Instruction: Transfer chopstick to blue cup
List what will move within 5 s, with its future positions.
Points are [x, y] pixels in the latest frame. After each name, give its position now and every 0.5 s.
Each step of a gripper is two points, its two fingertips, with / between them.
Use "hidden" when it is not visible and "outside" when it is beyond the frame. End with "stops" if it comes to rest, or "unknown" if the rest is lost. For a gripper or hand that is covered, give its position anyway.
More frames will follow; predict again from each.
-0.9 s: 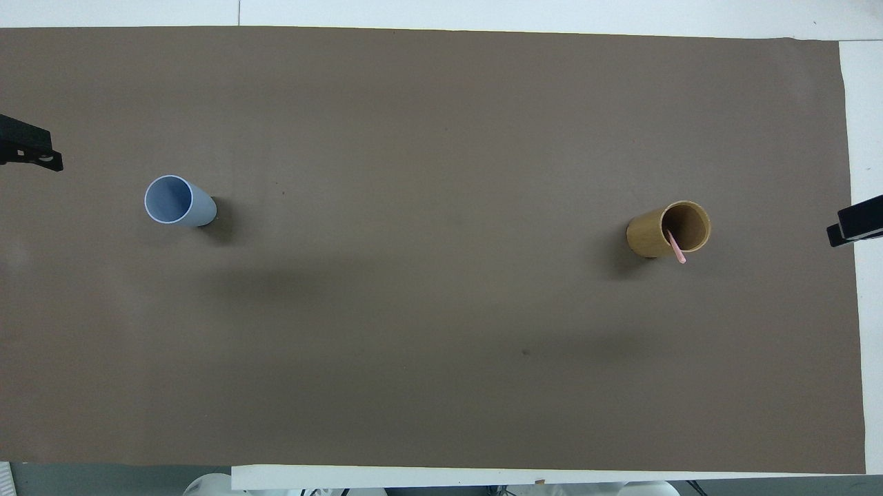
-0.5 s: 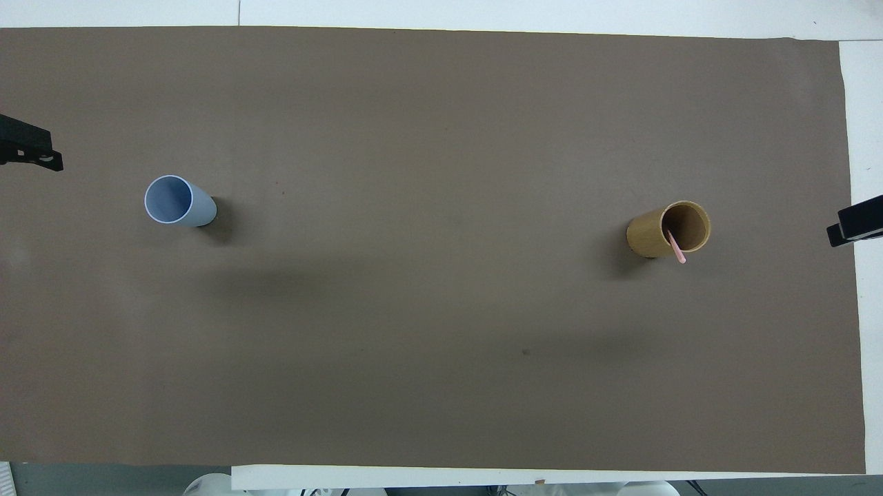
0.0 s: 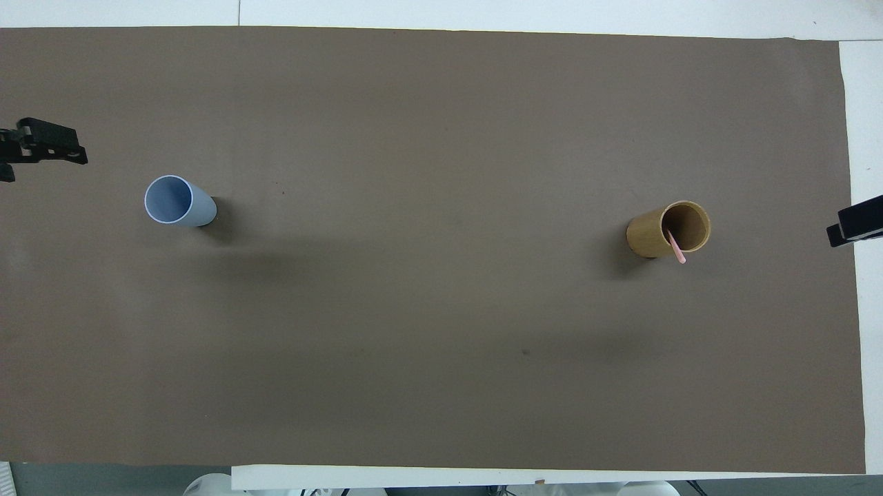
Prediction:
blue cup: [179, 201] [179, 201] [179, 201] [203, 190] [349, 210] [391, 239] [399, 247] stops
left gripper: [87, 163]/[84, 150] [137, 196]/[133, 179] [164, 210]/[161, 193] [188, 199]/[191, 183] [344, 219]/[351, 203] [392, 237]/[402, 222] [342, 197]/[353, 183] [153, 185]/[155, 173] [78, 187]/[77, 176] stops
right gripper: [831, 245]/[826, 229] [831, 245]/[826, 229] [831, 245]/[826, 229] [831, 245]/[826, 229] [831, 245]/[826, 229] [828, 247]/[824, 231] [824, 250]/[820, 234] [754, 236]/[752, 220] [685, 249]/[687, 228] [666, 262]/[670, 241] [672, 267]/[676, 253]

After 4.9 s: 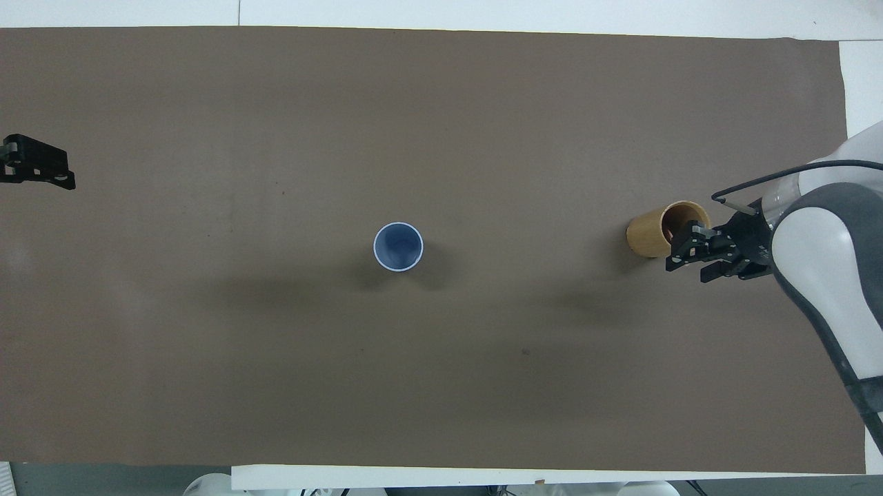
pink chopstick: [672, 240] [678, 239] [698, 238] [711, 235] [535, 230] [407, 259] [400, 272] hidden hidden [404, 274] [404, 274]
right gripper: [668, 267]/[672, 254] [687, 265]/[691, 253] [720, 264]/[724, 253] [743, 265]/[748, 253] [544, 261]/[549, 246] [384, 278]/[389, 264] [376, 284]/[382, 269] [382, 269]/[387, 246] [541, 222]/[545, 202] [715, 194]/[717, 178] [825, 227]/[822, 210]

